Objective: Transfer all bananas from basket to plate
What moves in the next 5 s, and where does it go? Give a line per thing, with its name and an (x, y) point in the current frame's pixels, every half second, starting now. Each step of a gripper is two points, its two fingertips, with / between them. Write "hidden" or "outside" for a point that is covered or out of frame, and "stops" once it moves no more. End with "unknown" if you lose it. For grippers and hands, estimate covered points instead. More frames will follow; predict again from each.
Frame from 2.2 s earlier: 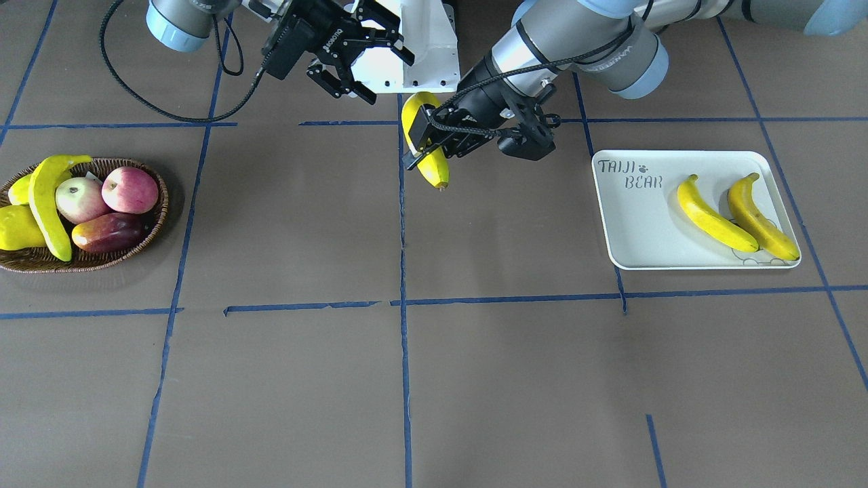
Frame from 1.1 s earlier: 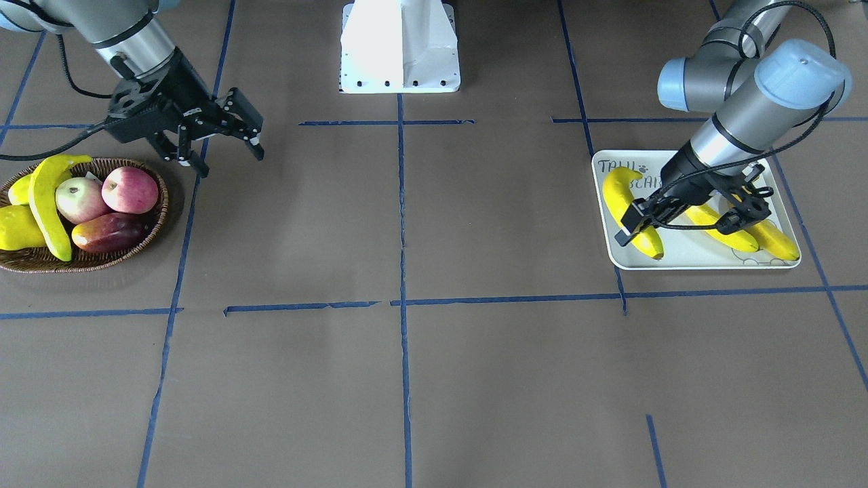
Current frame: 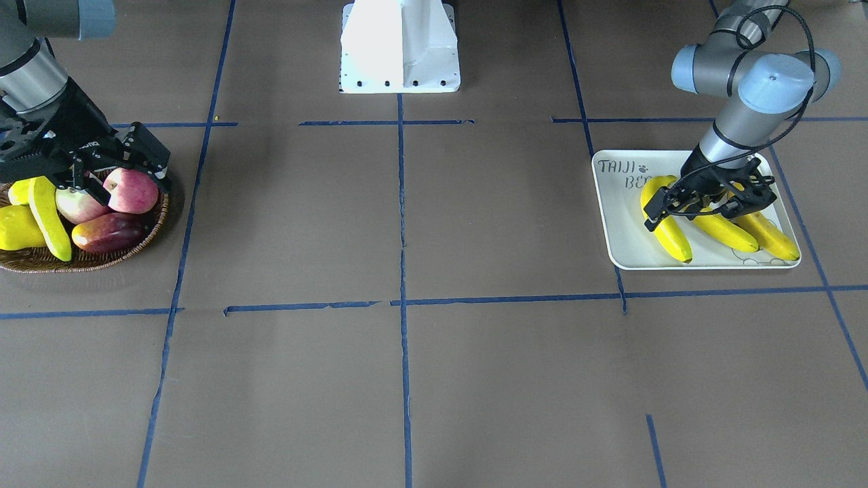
long greenish-yellow banana: (47, 206) (47, 206) (47, 206) (47, 206) (47, 206) (47, 206) (49, 203) (34, 206) (41, 211) (201, 219) (339, 222)
robot's left gripper: (684, 219)/(649, 229) (663, 209)/(625, 214) (653, 207)/(615, 209) (651, 204)/(613, 207) (649, 204)/(612, 206) (649, 204)/(612, 206) (648, 203)/(610, 205) (645, 203)/(608, 206) (630, 208)/(592, 209) (563, 204)/(525, 204) (487, 183)/(449, 183)
robot's right gripper: (169, 189)/(112, 201) (93, 192)/(35, 201) (58, 182)/(7, 184) (54, 182)/(13, 176) (55, 189)/(23, 183) (74, 185)/(41, 181) (72, 180)/(52, 177) (60, 173)/(46, 172) (61, 189)/(46, 191) (223, 214)/(203, 218) (353, 188)/(331, 195)

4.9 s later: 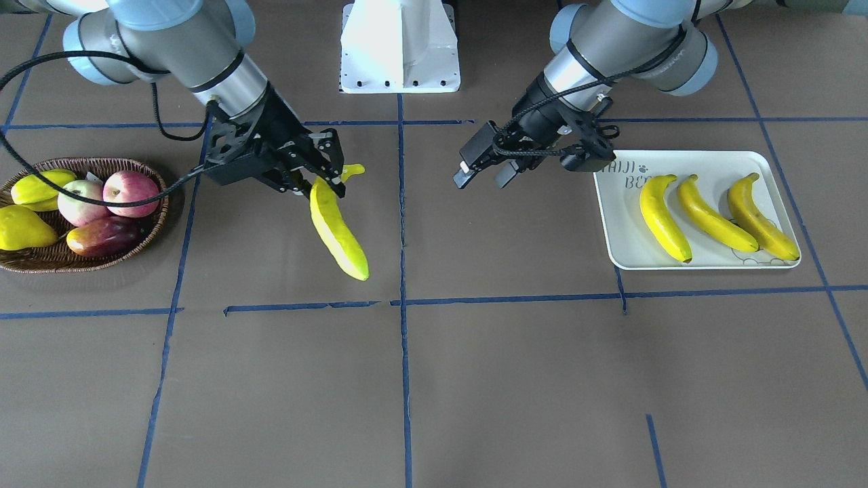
long greenish-yellow banana: (335, 225) (359, 209) (382, 194) (408, 191) (435, 202) (463, 213) (548, 213) (615, 209) (639, 207) (641, 215) (643, 221)
robot's left gripper: (496, 185)/(459, 185) (449, 190)/(409, 193) (425, 195)/(384, 198) (404, 189)/(373, 191) (398, 193)/(382, 194) (426, 212)/(411, 214) (569, 232)/(555, 236) (624, 216)/(612, 222) (644, 215)/(632, 221) (663, 212)/(632, 227) (709, 210)/(668, 217)
robot's right gripper: (340, 194)/(318, 200) (390, 163)/(368, 172) (397, 156)/(375, 166) (397, 155)/(376, 164) (404, 142)/(363, 161) (396, 119)/(347, 144) (299, 142)/(241, 157) (184, 189)/(113, 200) (147, 204)/(74, 216) (143, 205)/(70, 215) (113, 209)/(42, 215)

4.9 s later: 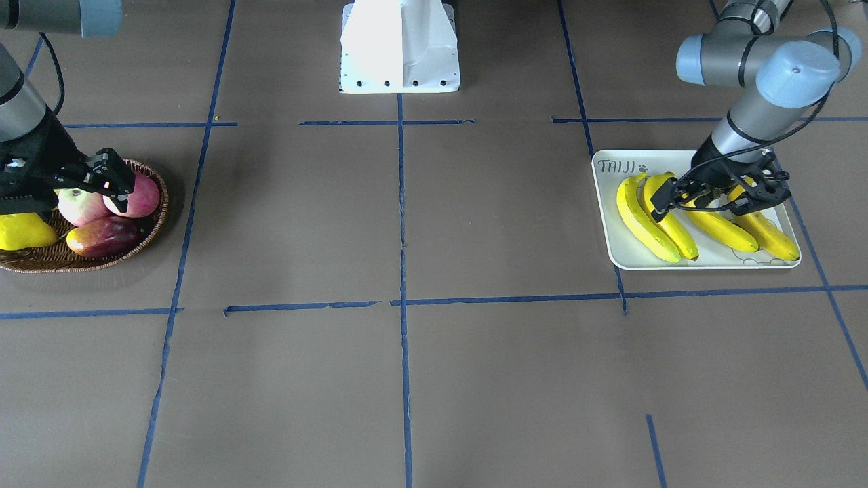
robot's left gripper: (694, 210)/(655, 219) (803, 208)/(753, 208) outside/(862, 174) outside outside stops
robot's right gripper: (123, 207)/(52, 214) (20, 223)/outside outside outside outside outside outside outside outside stops

